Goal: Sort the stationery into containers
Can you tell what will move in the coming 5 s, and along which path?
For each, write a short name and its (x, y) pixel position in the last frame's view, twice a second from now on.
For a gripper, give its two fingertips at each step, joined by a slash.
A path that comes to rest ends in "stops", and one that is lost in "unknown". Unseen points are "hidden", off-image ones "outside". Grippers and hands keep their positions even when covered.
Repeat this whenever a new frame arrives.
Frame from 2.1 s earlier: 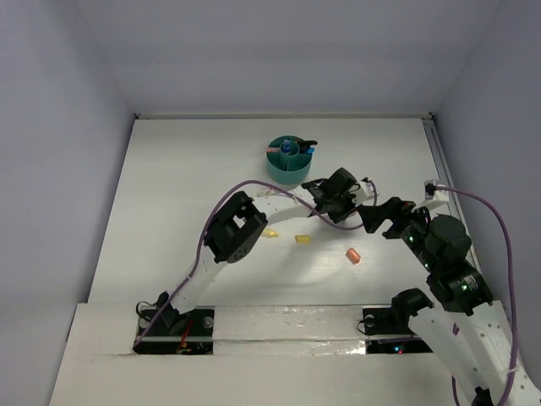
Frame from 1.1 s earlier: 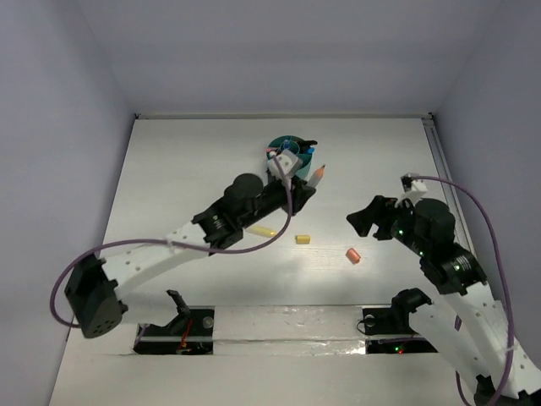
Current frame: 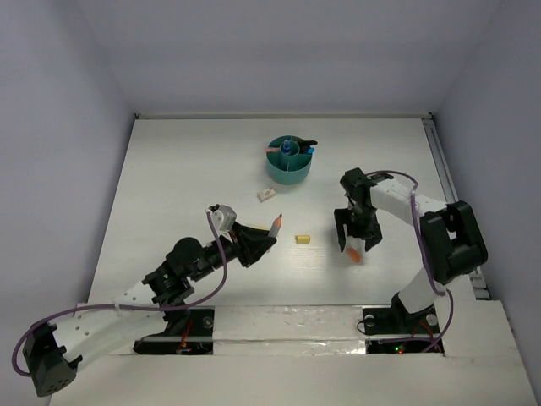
orange highlighter: (275, 228) (273, 227) (273, 227) (273, 227) (276, 229) (283, 229) (289, 216) (283, 205) (283, 210) stops
orange cap: (353, 255) (353, 255) (353, 255) (354, 256) (346, 239) (324, 200) (300, 171) (290, 173) (287, 178) stops
left gripper: (270, 233)/(276, 241) (268, 231)/(275, 239) (268, 231)/(275, 239) (268, 231)/(275, 239) (271, 233)/(277, 241) (278, 232)/(285, 239) (286, 217)/(292, 224) (281, 205)/(286, 212) (280, 210)/(286, 218) stops
right gripper: (341, 251)/(367, 250) (345, 251)/(366, 250) (340, 255)/(361, 252) (346, 257)/(362, 255) (341, 238)/(351, 237) (320, 197)/(328, 198) (299, 168)/(303, 173) (290, 170)/(293, 175) (288, 175)/(291, 180) (289, 177)/(292, 182) (289, 180)/(292, 185)

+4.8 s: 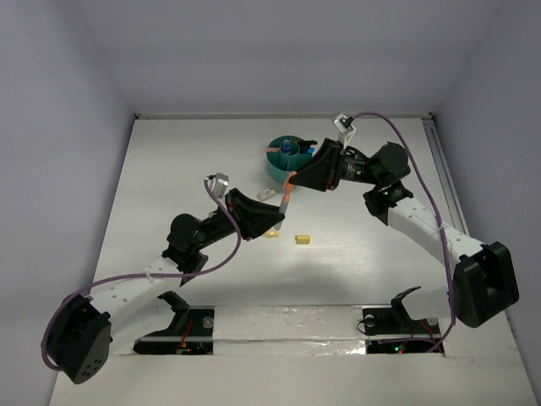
orange highlighter: (282, 210) (282, 209) (283, 209) (283, 209) (280, 210) (276, 212) (268, 212) (269, 217) (273, 198) (272, 165) (279, 158)
orange cap: (289, 180) (290, 184) (289, 186) (288, 189) (285, 191) (281, 192) (277, 195) (270, 197) (276, 180) (274, 151) (279, 144)
left gripper: (280, 210)/(285, 217) (279, 210)/(284, 217) (279, 210)/(285, 217) (280, 210)/(284, 217) (278, 210)/(282, 218) (274, 212)/(279, 219) (266, 211)/(270, 217) (266, 213)/(271, 220) (248, 201)/(258, 215) (236, 205)/(252, 213) (238, 209)/(255, 215)
right gripper: (289, 178)/(292, 184) (289, 183)/(292, 187) (289, 184)/(292, 188) (288, 186)/(291, 191) (284, 189)/(287, 194) (277, 191)/(281, 196) (274, 195)/(278, 199) (265, 196)/(270, 200) (272, 176)/(279, 181) (271, 146)/(278, 153) (275, 148)/(283, 150)

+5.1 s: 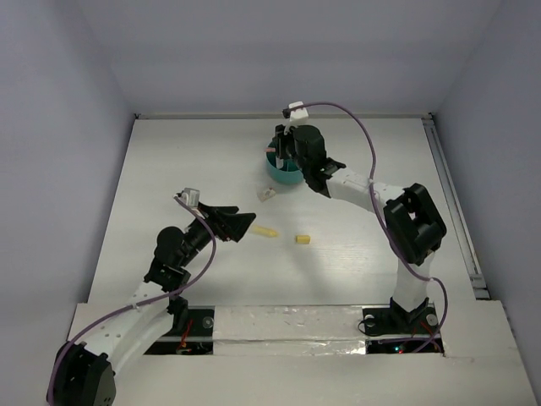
orange cap: (280, 144) (280, 149) (274, 152) stops
yellow highlighter: (262, 231) (262, 231) (262, 231) (262, 231) (262, 231) (262, 231) (262, 231) (262, 231) (259, 222) (260, 217) hidden
left gripper: (238, 209)/(255, 216) (240, 210)/(257, 216) (239, 210)/(257, 215) (245, 193)/(263, 208) (256, 222)/(278, 228) (247, 209)/(274, 212) (241, 204)/(270, 205) (236, 213)/(262, 212) (234, 222)/(258, 220) (238, 227)/(260, 226) (251, 228)/(270, 230)
right gripper: (276, 149)/(284, 150) (276, 153)/(285, 155) (277, 150)/(288, 156) (299, 172)/(309, 191) (313, 202)/(328, 222) (305, 225)/(323, 238) (286, 246)/(300, 247) (266, 243)/(272, 228) (264, 223)/(271, 226) (274, 209)/(282, 220) (300, 223)/(310, 237)

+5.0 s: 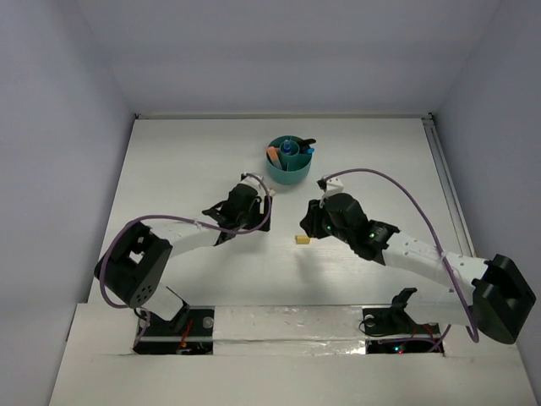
yellow highlighter: hidden hidden hidden hidden (275, 216) (276, 220) (267, 215) stops
yellow cap: (303, 239) (303, 239) (303, 239) (303, 239) (303, 239) (298, 234) (293, 226) (292, 226) (292, 225) (293, 225) (293, 218)
left gripper: (251, 228)/(270, 230) (251, 230)/(265, 232) (255, 228)/(265, 229) (260, 226)/(267, 229) (270, 217)/(276, 223) (271, 222)/(278, 228) (263, 217)/(270, 222) stops
right gripper: (300, 223)/(310, 237) (304, 225)/(315, 239) (306, 229)/(316, 242) (306, 234)/(314, 248) (308, 237)/(311, 254) (301, 228)/(305, 244) (296, 220)/(299, 233) (283, 222)/(298, 223) (286, 224)/(300, 223) (288, 224)/(299, 223) (288, 217)/(297, 218)

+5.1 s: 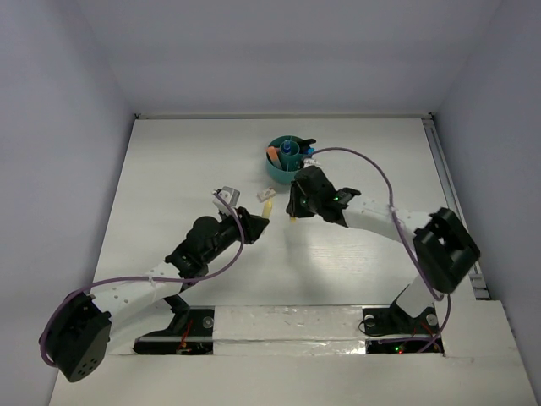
yellow cap: (292, 216) (285, 188) (279, 178) (278, 181) (277, 183) (277, 187) (277, 190) (276, 192) (277, 192) (279, 194) (278, 200)
left gripper: (262, 217)/(270, 222) (267, 216)/(274, 221) (272, 215)/(278, 220) (271, 214)/(277, 219) stops
right gripper: (288, 214)/(297, 217) (280, 182)/(288, 189) (276, 171)/(281, 177) (275, 175)/(281, 180) (274, 176)/(281, 181) (274, 179)/(280, 184) (274, 181)/(280, 186) (273, 184)/(279, 189) (274, 184)/(280, 189) (277, 186)/(283, 191) (277, 193)/(282, 198)

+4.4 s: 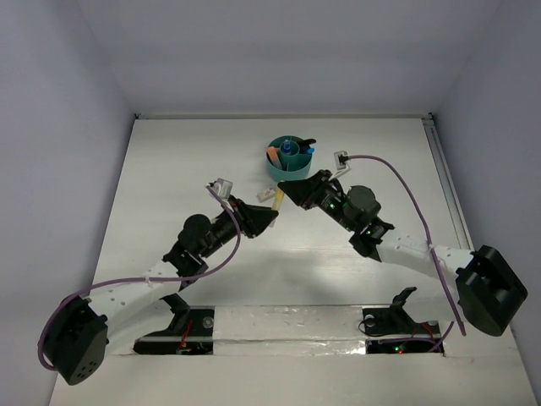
yellow highlighter: (276, 208) (273, 214) (270, 220) (272, 218) (276, 215) (279, 211) (277, 210) (275, 209) (273, 211) (273, 219) (271, 224)
yellow cap: (280, 192) (279, 199) (277, 205) (279, 203) (281, 200) (282, 195) (280, 195) (278, 196) (277, 198) (278, 206) (275, 213)
left gripper: (272, 209)/(278, 214) (270, 210)/(275, 214) (268, 211)/(271, 215) (262, 210)/(269, 215) (256, 208)/(268, 215) (256, 211)/(274, 221) (261, 212)/(276, 220) (265, 213)/(278, 220) (269, 215)/(279, 221) (268, 222)/(278, 229) (266, 228)/(275, 236)
right gripper: (277, 184)/(283, 189) (277, 191)/(282, 196) (276, 198)/(282, 203) (277, 197)/(283, 202) (279, 193)/(284, 198) (279, 188)/(285, 193) (277, 188)/(283, 193) (275, 189)/(281, 194) (274, 191)/(280, 196) (275, 199)/(281, 204) (273, 207)/(279, 212)

